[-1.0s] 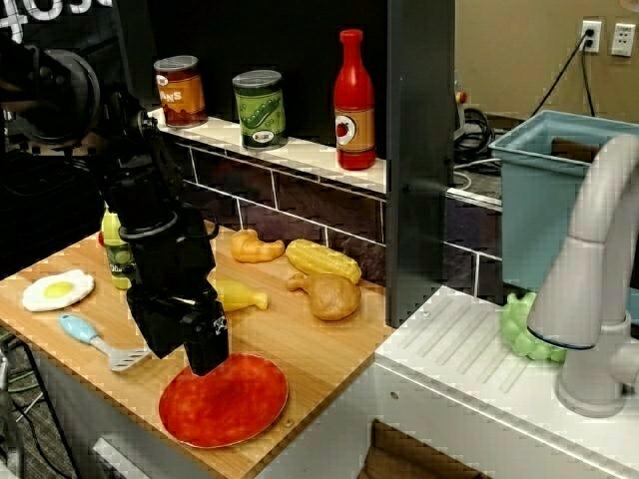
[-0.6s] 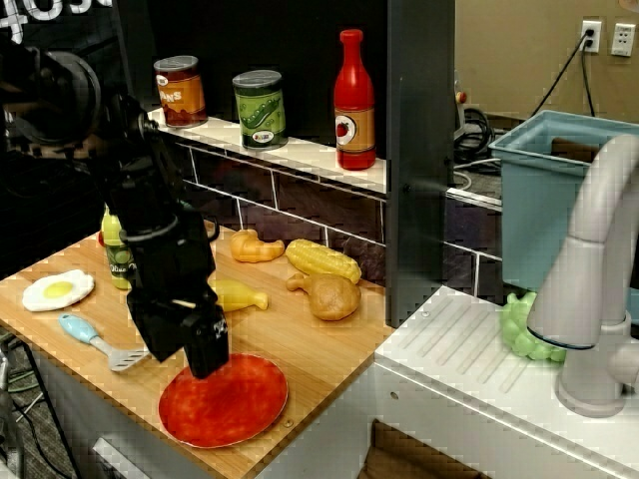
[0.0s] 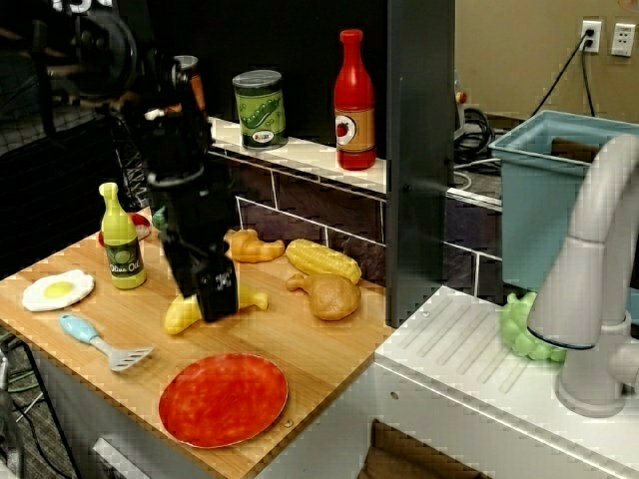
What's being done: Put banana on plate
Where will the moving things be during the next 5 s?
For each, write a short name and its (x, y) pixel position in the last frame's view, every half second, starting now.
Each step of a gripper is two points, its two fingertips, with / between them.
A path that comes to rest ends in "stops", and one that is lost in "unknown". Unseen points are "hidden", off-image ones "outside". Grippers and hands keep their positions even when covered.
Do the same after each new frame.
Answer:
yellow toy banana: (212, 303) (212, 303) (212, 303) (214, 296) (219, 285) (224, 275) (185, 296) (158, 346) (175, 360) (205, 358) (202, 380)
black robot gripper: (189, 295)/(217, 318) (184, 283)/(208, 304) (189, 288)/(215, 308) (192, 286)/(218, 306) (193, 280)/(219, 300) (194, 275)/(220, 294) (153, 299)/(180, 320) (124, 355)/(154, 377) (140, 368)/(171, 391) (169, 366)/(202, 387) (163, 382)/(198, 403)

